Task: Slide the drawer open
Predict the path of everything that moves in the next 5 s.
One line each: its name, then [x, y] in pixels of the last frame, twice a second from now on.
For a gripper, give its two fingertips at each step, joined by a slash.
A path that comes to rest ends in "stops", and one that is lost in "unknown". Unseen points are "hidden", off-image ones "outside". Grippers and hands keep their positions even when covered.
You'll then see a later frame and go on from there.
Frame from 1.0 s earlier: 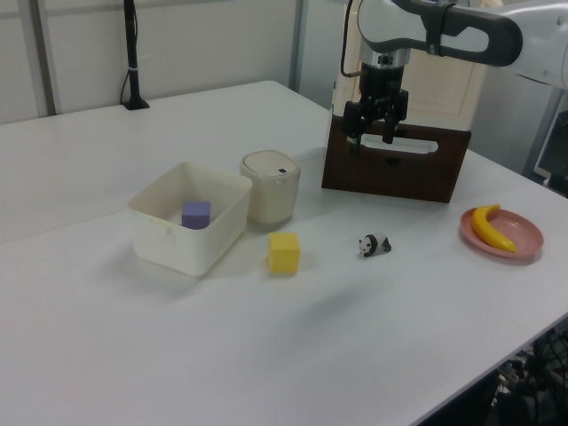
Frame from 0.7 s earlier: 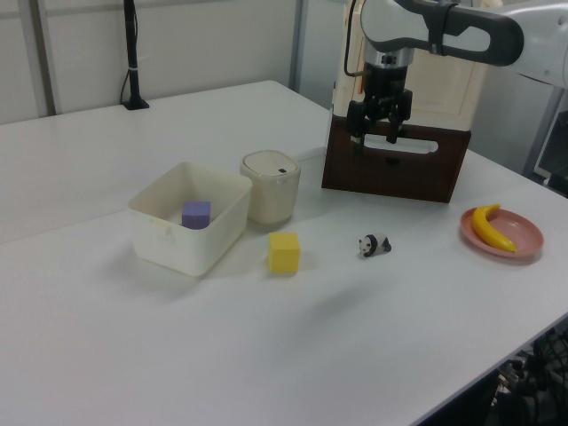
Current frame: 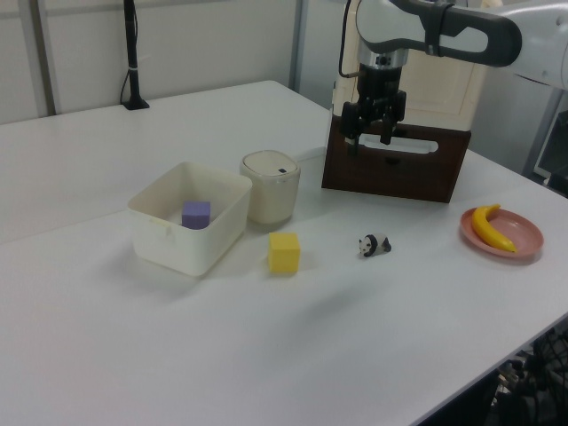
dark brown drawer with white handle: [398, 145] [398, 145] [398, 145] [398, 145] [398, 145] [398, 145] [398, 145] [398, 146] [398, 146] [399, 152] [399, 156]
gripper: [384, 143]/[353, 154] [382, 143]/[351, 154] [383, 144]/[356, 157] [395, 141]/[380, 158] [394, 141]/[384, 164] [392, 142]/[389, 167] [393, 141]/[394, 163] [393, 147]/[394, 155] [394, 149]/[394, 153] [393, 162]/[393, 166] [393, 170]/[393, 175]

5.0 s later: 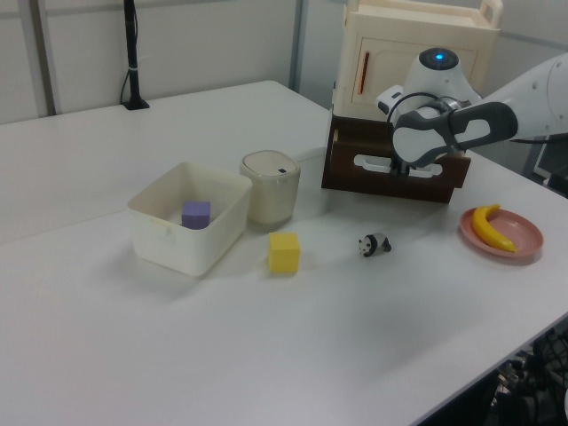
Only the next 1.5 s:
gripper: [393, 170]/[393, 175] [385, 154]/[386, 180] [356, 154]/[345, 181] [356, 165]/[330, 182]

